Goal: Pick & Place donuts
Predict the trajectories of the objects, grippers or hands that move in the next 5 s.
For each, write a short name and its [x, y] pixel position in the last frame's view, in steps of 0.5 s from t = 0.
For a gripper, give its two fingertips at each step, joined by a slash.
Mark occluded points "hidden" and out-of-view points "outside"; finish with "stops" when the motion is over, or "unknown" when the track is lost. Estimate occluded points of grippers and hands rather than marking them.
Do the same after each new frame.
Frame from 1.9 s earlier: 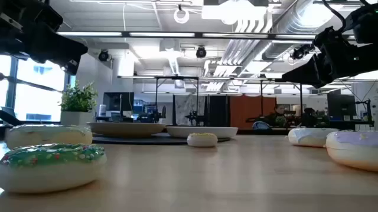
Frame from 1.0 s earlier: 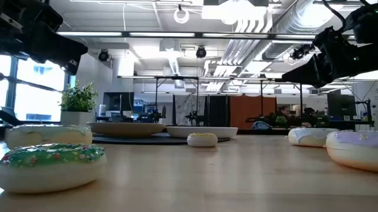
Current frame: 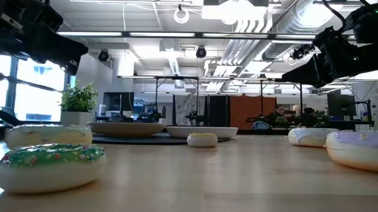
robot's left gripper: [86, 52]/[83, 49] [86, 51]/[83, 49] [86, 51]/[83, 49] [86, 52]/[84, 50] [86, 52]/[84, 50] [86, 52]/[84, 50] [86, 52]/[84, 50] [96, 53]/[95, 52] [88, 38]/[85, 36] [85, 5]/[82, 2] [95, 39]/[90, 33]

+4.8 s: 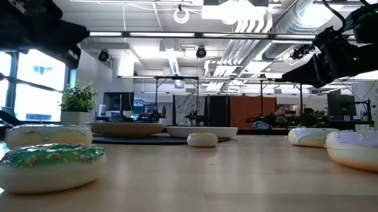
small green donut: hidden hidden hidden hidden hidden [73, 120] [111, 92] [135, 99] [145, 96] [141, 106] [134, 122]
robot's left gripper: [89, 35]/[87, 31] [100, 44]/[95, 36] [90, 68]/[87, 62] [72, 116]/[70, 112] [62, 134]/[61, 133] [77, 118]/[77, 117] [121, 78]/[121, 78] [147, 92]/[148, 92] [148, 90]/[149, 90] [146, 103]/[146, 103] [138, 121]/[139, 121]
robot's right gripper: [283, 77]/[282, 78] [283, 76]/[282, 77] [281, 63]/[281, 65] [281, 56]/[280, 59] stops

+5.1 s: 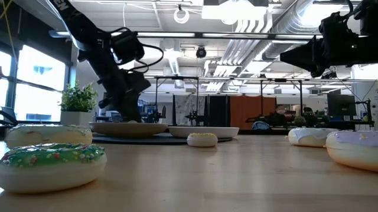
small yellow sprinkled donut: [202, 140] [202, 140] [202, 140] [202, 140] [202, 140] [201, 139] [181, 107] [137, 93] [115, 114] hidden hidden
robot's left gripper: [139, 121]/[139, 121] [139, 119]/[145, 118] [178, 89]/[180, 82] [183, 118]/[187, 114] [205, 138]/[209, 135] [203, 141]/[203, 141] [188, 104]/[189, 104] [134, 90]/[135, 90] [117, 112]/[117, 112] [114, 116]/[117, 116] [139, 102]/[141, 98]
robot's right gripper: [280, 56]/[280, 58] [280, 56]/[280, 58] [280, 54]/[281, 56] [280, 54]/[281, 56] [280, 59]/[281, 61] [280, 60]/[281, 61] [280, 60]/[281, 61] [280, 61]/[281, 63] [280, 65]/[281, 67] [279, 65]/[280, 67] [279, 62]/[280, 65]

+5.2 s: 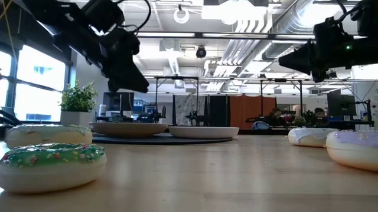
robot's left gripper: [147, 91]/[148, 86] [147, 90]/[148, 86] [144, 93]/[144, 90] stops
robot's right gripper: [279, 59]/[279, 61] [267, 36]/[268, 39] [289, 72]/[290, 72] [307, 90]/[307, 90] [312, 94]/[313, 94] [325, 112]/[328, 110] [327, 132]/[331, 127] [330, 138]/[333, 134] [333, 136]/[333, 136] [286, 113]/[287, 113] [197, 70]/[197, 70]

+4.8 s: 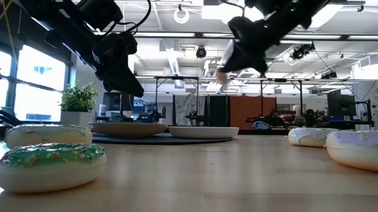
small peach-colored donut: [221, 76] [181, 82] hidden hidden hidden hidden hidden hidden hidden hidden hidden
robot's left gripper: [142, 95]/[143, 92] [142, 95]/[142, 92] [143, 94]/[144, 90] [147, 90]/[147, 86] stops
robot's right gripper: [220, 73]/[220, 73] [179, 82]/[179, 82] [159, 98]/[159, 98] [156, 106]/[157, 106] [156, 108]/[161, 109] [182, 74]/[184, 77] [303, 62]/[296, 69] outside outside outside outside

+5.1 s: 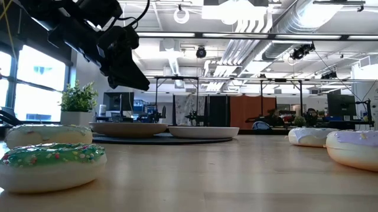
small pinkish donut: hidden hidden [181, 68] [156, 96] [151, 112] [127, 122] hidden hidden hidden hidden hidden
robot's left gripper: [148, 88]/[148, 84] [148, 88]/[148, 84] [148, 88]/[148, 85] [148, 88]/[148, 85] [148, 89]/[148, 85] [148, 88]/[148, 85] [155, 78]/[156, 74] [152, 82]/[155, 76] [150, 52]/[143, 40] [129, 31]/[120, 12] [97, 114]/[72, 101]
robot's right gripper: outside [324, 59]/[323, 60] [184, 52]/[184, 52] [158, 97]/[158, 97] [153, 112]/[153, 112] [155, 116]/[158, 116] [161, 96]/[163, 97] [194, 74]/[194, 76] [215, 81]/[214, 82] [214, 81]/[213, 81] [211, 79]/[211, 80]

